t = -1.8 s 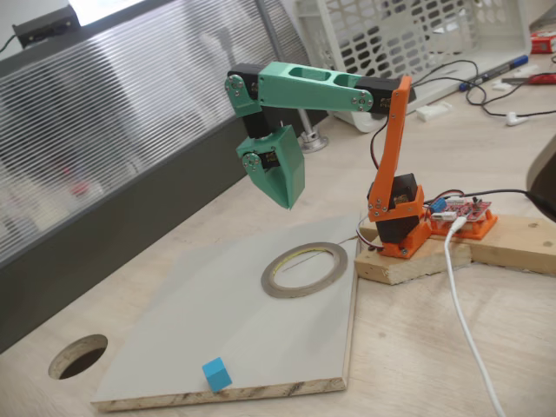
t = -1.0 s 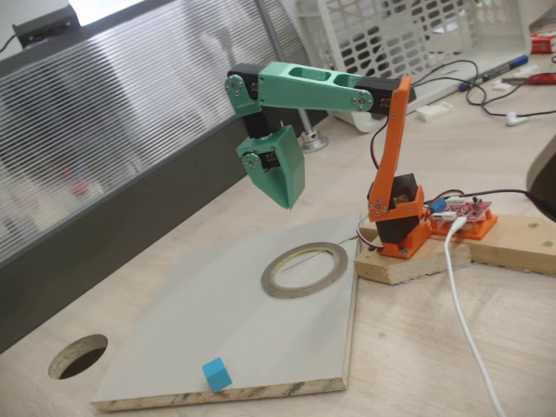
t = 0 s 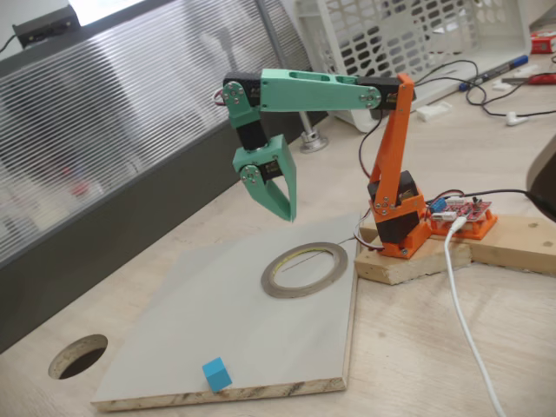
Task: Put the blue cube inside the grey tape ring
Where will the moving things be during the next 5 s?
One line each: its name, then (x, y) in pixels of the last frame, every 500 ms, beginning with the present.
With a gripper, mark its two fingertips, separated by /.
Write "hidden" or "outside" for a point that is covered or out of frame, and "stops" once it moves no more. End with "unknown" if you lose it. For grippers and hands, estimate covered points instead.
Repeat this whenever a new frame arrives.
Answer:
gripper: (303, 231)/(303, 230) (325, 249)/(324, 249) (291, 294)/(291, 293) (247, 349)/(247, 348) (211, 375)/(211, 374) (209, 377)/(209, 376) (209, 377)/(209, 376) (241, 354)/(228, 321) (238, 334)/(218, 283) (253, 354)/(229, 297) (255, 355)/(229, 299)

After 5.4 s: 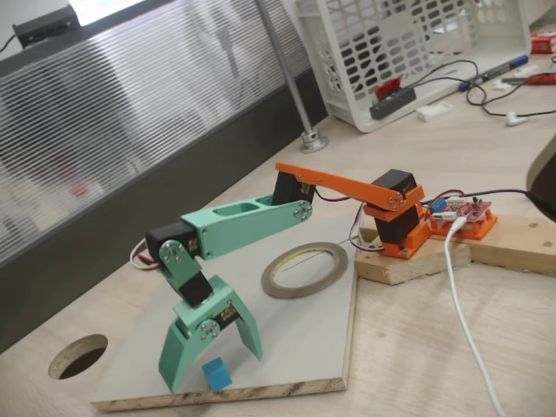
blue cube: (217, 374) (217, 374) (217, 374) (219, 373) (223, 370) (227, 368) (222, 340) (210, 297) (232, 260) (284, 257) (303, 266)
gripper: (257, 358)/(230, 301) (257, 357)/(230, 301) (259, 359)/(233, 305) (247, 394)/(235, 364) (245, 396)/(235, 368) (239, 400)/(236, 391) (212, 378)/(210, 370) (222, 322)/(220, 316) (243, 268)/(246, 262) (307, 280)/(310, 274) (313, 286)/(316, 280)

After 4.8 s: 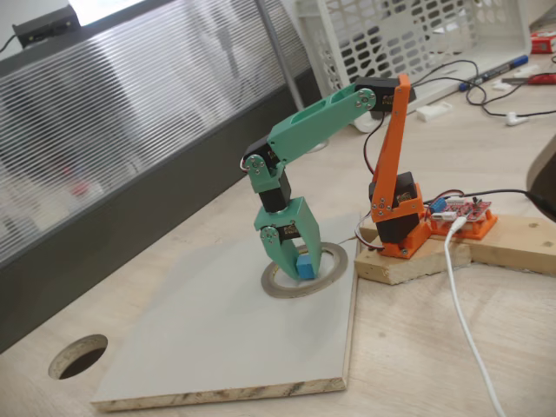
blue cube: (305, 267) (301, 265) (297, 264) stops
gripper: (314, 286)/(317, 279) (313, 286)/(316, 280) (299, 281)/(304, 274) (300, 280)/(304, 274) (300, 279)/(305, 273) (300, 279)/(305, 273) (319, 268)/(345, 229) (315, 259)/(350, 208) (305, 219)/(339, 168) (295, 208)/(332, 164) (303, 213)/(309, 206)

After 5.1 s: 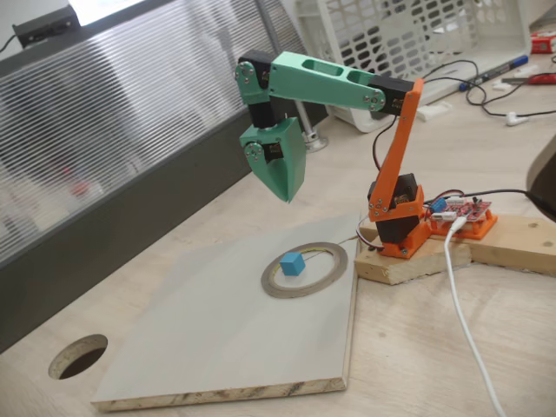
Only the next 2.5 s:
gripper: (302, 211)/(303, 210) (302, 211)/(302, 211) (325, 226)/(325, 226) (324, 235)/(324, 235) stops

